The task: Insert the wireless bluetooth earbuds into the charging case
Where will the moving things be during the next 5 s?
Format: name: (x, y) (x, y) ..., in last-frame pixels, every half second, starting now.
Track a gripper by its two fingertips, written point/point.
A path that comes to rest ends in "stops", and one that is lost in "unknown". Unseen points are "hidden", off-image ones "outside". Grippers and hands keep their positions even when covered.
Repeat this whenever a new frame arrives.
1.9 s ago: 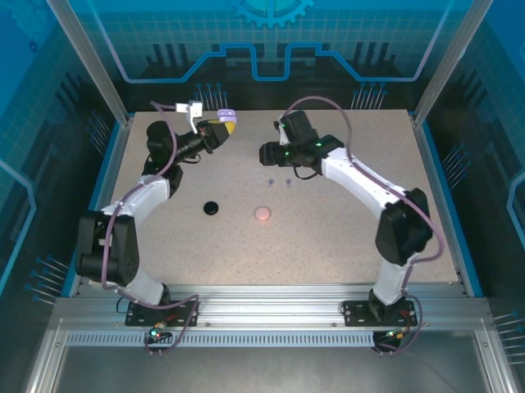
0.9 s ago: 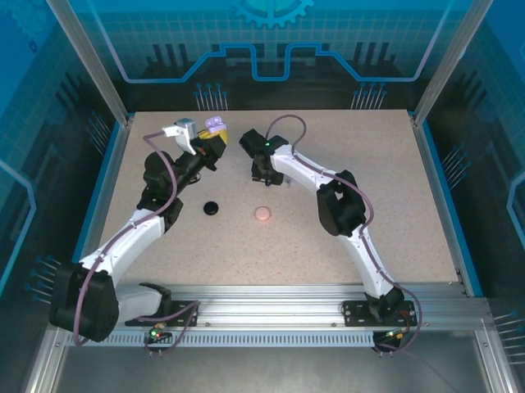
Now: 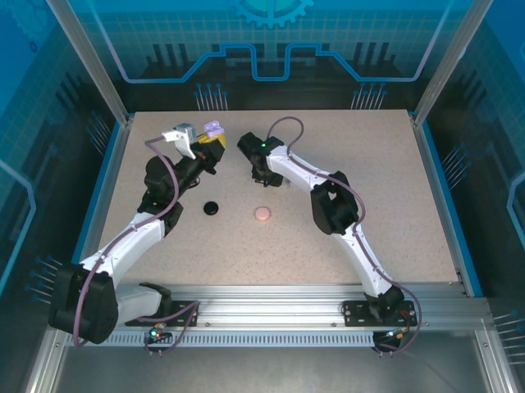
purple charging case: (213, 129) (213, 129) (213, 129) (214, 129) (217, 132) (221, 136) (232, 141) (248, 142) (254, 145) stops
robot's left gripper: (218, 134)/(222, 135) (218, 135)/(222, 136) (218, 135)/(222, 136) (218, 135)/(222, 136) (221, 136)/(225, 138) (224, 142)/(228, 144) (235, 144)/(239, 147) (251, 145)/(255, 150) (260, 150)/(264, 155) stops
robot's right gripper: (266, 181)/(274, 182) (266, 183)/(273, 184) (266, 183)/(274, 184) (267, 183)/(274, 184) (269, 182)/(271, 182) (276, 158)/(279, 158) (288, 116)/(290, 117) (272, 126)/(275, 125) (260, 142)/(262, 141) stops

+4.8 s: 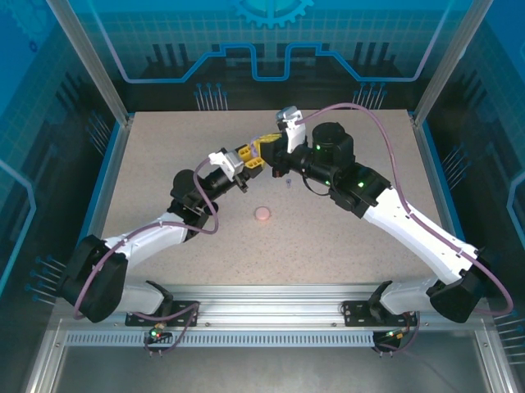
robot's left gripper: (261, 149)/(265, 154) (263, 149)/(267, 155) (264, 150)/(268, 156) (260, 147)/(264, 152) (254, 150)/(258, 154) stops
robot's right gripper: (259, 142)/(260, 142) (261, 144)/(262, 143) (260, 150)/(263, 148) (279, 129)/(296, 120) (283, 150)/(300, 151) (280, 172)/(291, 172) (282, 179)/(291, 179) (283, 181)/(291, 181) (283, 182)/(290, 181) stops

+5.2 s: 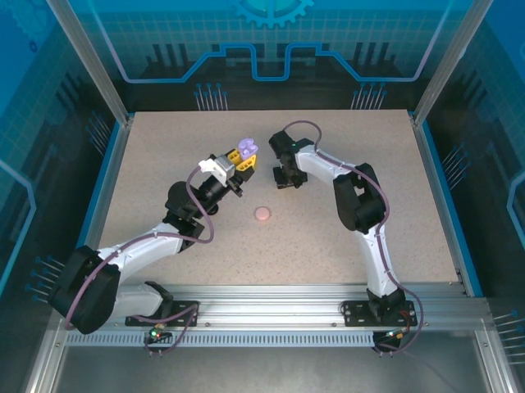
purple charging case: (248, 148) (248, 148) (248, 148) (248, 148) (248, 148) (253, 150) (262, 150) (266, 145) (267, 142) stops
purple earbud: (245, 148) (245, 148) (245, 148) (245, 148) (246, 148) (250, 150) (259, 150) (263, 145) (265, 143) stops
robot's left gripper: (250, 151)/(254, 156) (250, 151)/(254, 156) (250, 152)/(254, 156) (250, 151)/(254, 155) (250, 151)/(254, 155) (255, 153)/(260, 157) (263, 155)/(267, 159) (269, 145)/(274, 149) stops
robot's right gripper: (283, 186)/(291, 185) (282, 183)/(289, 181) (282, 184)/(288, 182) (285, 184)/(287, 183) (287, 180)/(288, 180) (288, 150)/(290, 150) (289, 133)/(290, 133) (276, 126)/(278, 126) (273, 134)/(274, 134) stops

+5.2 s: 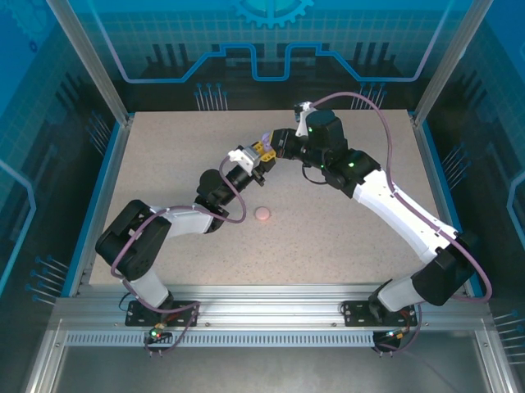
purple charging case: (269, 142) (270, 142) (270, 142) (271, 141) (275, 151) (276, 154) (278, 160) (277, 161) (285, 181) (302, 203) (306, 211)
purple earbud: (267, 142) hidden hidden (268, 142) (272, 152) (274, 155) hidden hidden hidden hidden hidden
purple earbud: hidden hidden hidden (276, 140) (280, 151) (281, 153) hidden hidden hidden hidden hidden
robot's left gripper: (271, 144)/(276, 148) (273, 144)/(277, 148) (273, 144)/(277, 148) (272, 144)/(277, 148) (276, 154)/(280, 159) (277, 156)/(281, 161) (280, 160)/(283, 164) (278, 163)/(281, 167) (285, 183)/(289, 185) (304, 212)/(307, 212) (304, 218)/(310, 218)
robot's right gripper: (273, 137)/(274, 137) (271, 136)/(277, 137) (265, 132)/(280, 135) (282, 115)/(301, 119) (270, 115)/(281, 115) (270, 129)/(271, 129) (280, 147)/(280, 147) (315, 155)/(323, 156) (318, 180)/(330, 183) (322, 175)/(338, 179) (326, 174)/(343, 179)

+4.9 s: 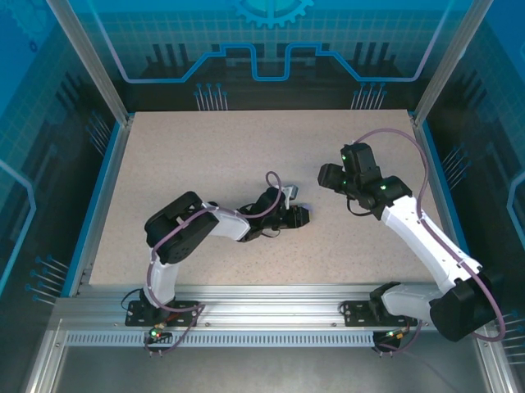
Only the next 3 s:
robot's left gripper: (305, 217)/(309, 217) (301, 219)/(313, 218) (280, 184)/(303, 187) (193, 159)/(223, 164) (173, 191)/(202, 194) (171, 190)/(198, 191) (174, 180)/(201, 182)
robot's right gripper: (325, 174)/(343, 179) (327, 171)/(346, 177) (337, 162)/(367, 170) (348, 167)/(380, 170) (343, 183)/(373, 181) (340, 190)/(367, 186) (337, 185)/(363, 180)

